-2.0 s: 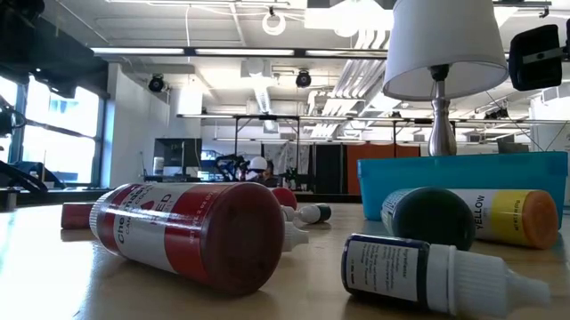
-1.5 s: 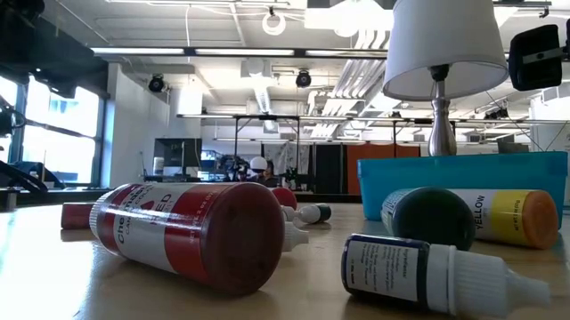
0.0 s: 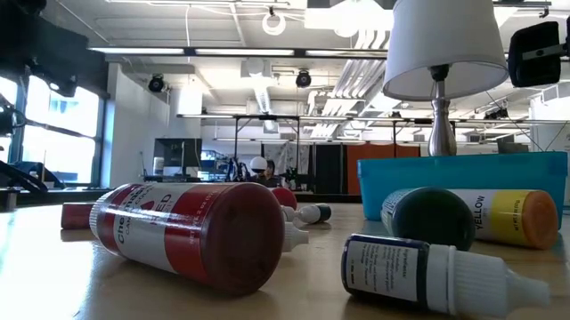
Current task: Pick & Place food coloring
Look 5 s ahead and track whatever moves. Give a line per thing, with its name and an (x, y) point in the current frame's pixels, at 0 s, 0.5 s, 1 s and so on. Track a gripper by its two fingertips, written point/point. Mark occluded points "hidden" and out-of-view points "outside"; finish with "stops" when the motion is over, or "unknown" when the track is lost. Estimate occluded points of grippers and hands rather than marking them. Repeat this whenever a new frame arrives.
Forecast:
robot's left gripper: (102, 50)/(86, 35) (102, 48)/(86, 35) (108, 52)/(95, 40) (107, 50)/(94, 38) (110, 53)/(98, 42) (115, 57)/(108, 46) (120, 48)/(118, 33) (122, 25)/(121, 10) (120, 30)/(122, 20) outside outside
robot's right gripper: outside outside outside outside outside (453, 12)/(451, 24) outside/(410, 4) (303, 62)/(311, 72) (270, 147)/(282, 155) (267, 159)/(281, 165) (255, 152)/(268, 159)

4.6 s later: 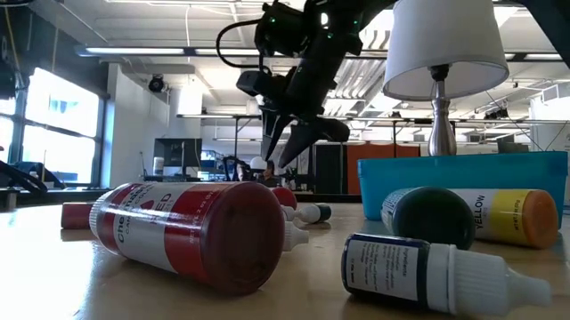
red food coloring bottle with red nozzle: (273, 201) (273, 201) (273, 201) (287, 198) (297, 195) (308, 168) (341, 33) (416, 118) (380, 147) (386, 150) (391, 153)
robot's left gripper: outside outside outside (196, 45)/(196, 37) (196, 47)/(196, 39) (195, 47)/(197, 39) (195, 48)/(197, 39) (196, 47)/(197, 37) (195, 48)/(197, 37) (193, 53)/(194, 44) (193, 54)/(194, 43)
robot's right gripper: (264, 158)/(278, 164) (257, 154)/(271, 160) (263, 166)/(278, 173) (266, 190)/(280, 194) (270, 212)/(282, 214) (258, 177)/(267, 181) (311, 21)/(319, 21) (389, 93)/(399, 94) (352, 118)/(359, 119) (372, 117)/(378, 119) (370, 127)/(371, 130)

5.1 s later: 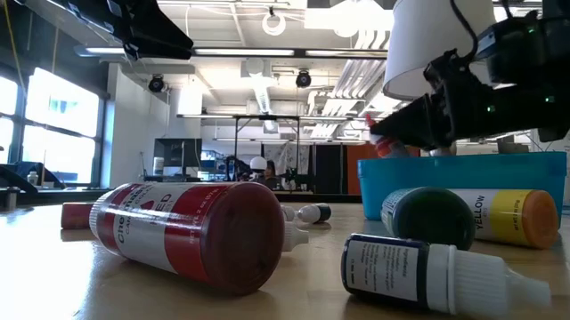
red food coloring bottle with red nozzle: (392, 154) (388, 174) (388, 174) (376, 156) (368, 140) (374, 135) (373, 133) (343, 143) (339, 153) (356, 163) (371, 168)
blue plastic bin: (462, 189) (442, 189) (442, 189) (428, 189) (417, 189) (417, 189) (414, 189) (402, 189) (397, 189) stops
robot's right gripper: (369, 134)/(368, 137) (366, 149)/(367, 154) (366, 150)/(367, 153) (343, 151)/(344, 152) (346, 86)/(348, 90) (387, 91)/(388, 96) (354, 110)/(354, 113) (321, 127)/(324, 129) (328, 135)/(329, 138) (345, 128)/(346, 131) (353, 137)/(354, 140)

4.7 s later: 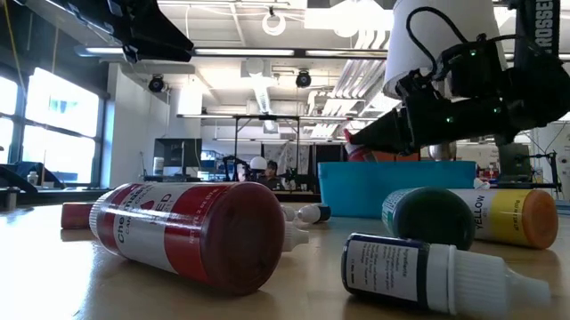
red food coloring bottle with red nozzle: (363, 167) (376, 168) (395, 171) (425, 178) (420, 158) (400, 157) (378, 165) (373, 171) (371, 176) stops
blue plastic bin: (397, 189) (397, 189) (401, 189) (409, 189) (430, 189) stops
robot's right gripper: (348, 142)/(349, 144) (356, 133)/(356, 136) (377, 148)/(377, 151) (412, 154)/(411, 158) (410, 122)/(409, 127) (395, 116)/(395, 120) (370, 134)/(372, 136) (362, 150)/(365, 150) (359, 145)/(363, 143) (355, 64)/(356, 71) (384, 91)/(390, 107)

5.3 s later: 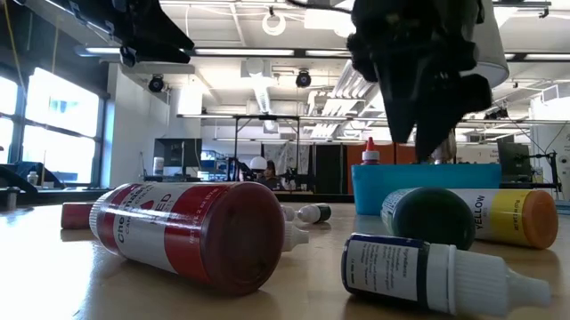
yellow food coloring bottle: (493, 217) (504, 217) (515, 216) (524, 216) (524, 216) (530, 216) (546, 217) (559, 217) (540, 209) (426, 163) (382, 98)
green food coloring bottle: (427, 219) (427, 219) (427, 219) (427, 219) (427, 219) (427, 219) (427, 219) (427, 219) (423, 218) (415, 218) (434, 219)
robot's right gripper: (400, 146)/(420, 160) (410, 193)/(433, 199) (415, 211)/(422, 212) (400, 156)/(404, 162) (430, 158)/(437, 168) (446, 210)/(452, 212) (465, 227)/(470, 227) (494, 227)/(495, 225) (489, 226)/(493, 225) (345, 141)/(350, 144) (354, 85)/(362, 84)

